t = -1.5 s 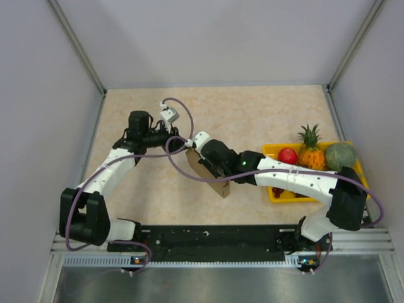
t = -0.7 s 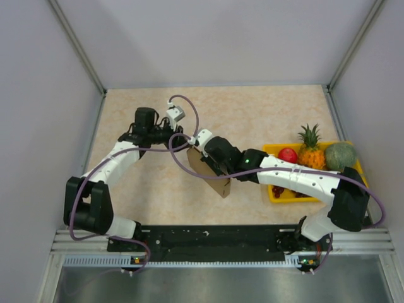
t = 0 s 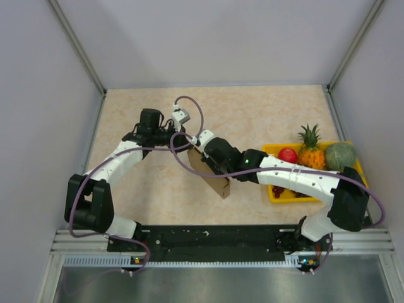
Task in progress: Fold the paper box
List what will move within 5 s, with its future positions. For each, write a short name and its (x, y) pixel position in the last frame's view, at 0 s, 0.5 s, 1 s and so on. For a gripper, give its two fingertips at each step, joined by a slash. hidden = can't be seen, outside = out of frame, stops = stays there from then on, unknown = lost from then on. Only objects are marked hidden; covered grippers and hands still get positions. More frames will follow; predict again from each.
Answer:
robot's right gripper: (213, 164)/(215, 163) (225, 172)/(237, 165) (231, 185)/(240, 182) (234, 184)/(238, 183) (236, 183)/(236, 183) (234, 181)/(237, 181) (237, 180)/(237, 180) (236, 179)/(236, 179) (236, 178)/(236, 178) (238, 176)/(238, 176) (235, 179)/(235, 179)

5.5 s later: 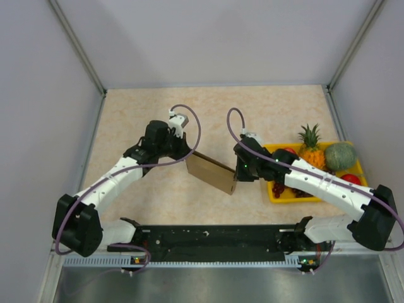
robot's left gripper: (191, 152)/(191, 152) (191, 153)/(191, 153) (194, 155)/(194, 155) (194, 156)/(194, 156) (193, 157)/(193, 157) (194, 159)/(194, 159) (193, 159)/(193, 159) (191, 159)/(191, 159) (189, 159)/(189, 159) (186, 158)/(190, 158) (190, 159)/(190, 159)
robot's right gripper: (236, 176)/(236, 176) (236, 175)/(237, 175) (229, 170)/(247, 161) (205, 176)/(216, 156) (204, 178)/(211, 162) (206, 172)/(209, 164) stops

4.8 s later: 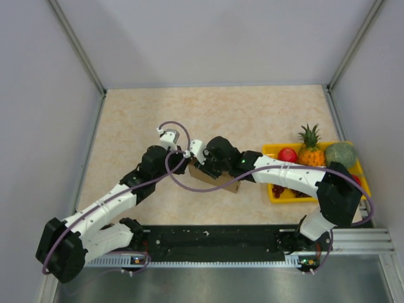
robot's left gripper: (189, 159)/(189, 159) (186, 160)/(190, 160) (173, 178)/(183, 178) (174, 156)/(179, 152) (185, 152)/(189, 153) (186, 156)/(189, 158) (190, 156)/(192, 157) (189, 154)/(192, 155) (191, 155)/(191, 155) (189, 154)/(193, 156) (188, 150)/(193, 152)

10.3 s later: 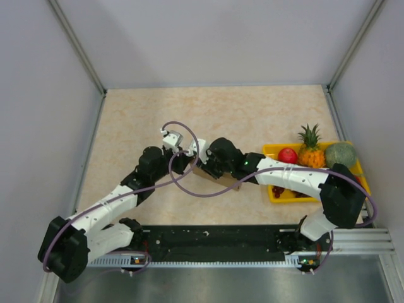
robot's left gripper: (191, 157)/(191, 157) (188, 154)/(188, 154) (189, 155)/(189, 155) (188, 156)/(188, 156) (192, 155)/(192, 155) (193, 156)/(193, 156) (186, 163)/(193, 165) (178, 158)/(192, 160) (182, 155)/(196, 152) (187, 163)/(196, 156) (188, 162)/(195, 154)
robot's right gripper: (205, 170)/(208, 164) (213, 169)/(226, 159) (229, 156)/(241, 161) (225, 136)/(226, 137) (200, 148)/(200, 148) (204, 153)/(204, 153) stops

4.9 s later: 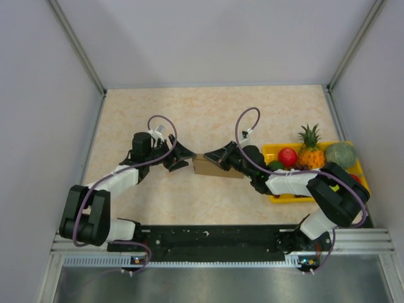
robot's left gripper: (188, 162)/(195, 154) (191, 159)/(194, 155) (191, 158)/(195, 155) (193, 159)/(195, 158) (185, 161)/(195, 157) (191, 160)/(198, 158) (192, 159)/(197, 157) (190, 160)/(194, 159) (179, 181)/(189, 178) (181, 166)/(193, 163) (195, 165)/(203, 164)
robot's right gripper: (205, 154)/(205, 154) (205, 153)/(205, 153) (205, 154)/(205, 154) (205, 154)/(205, 154) (206, 154)/(206, 154) (209, 154)/(209, 154) (236, 152)/(236, 152) (240, 153)/(240, 153) (248, 185)/(248, 185) (241, 172)/(252, 174) (236, 165)/(242, 166)

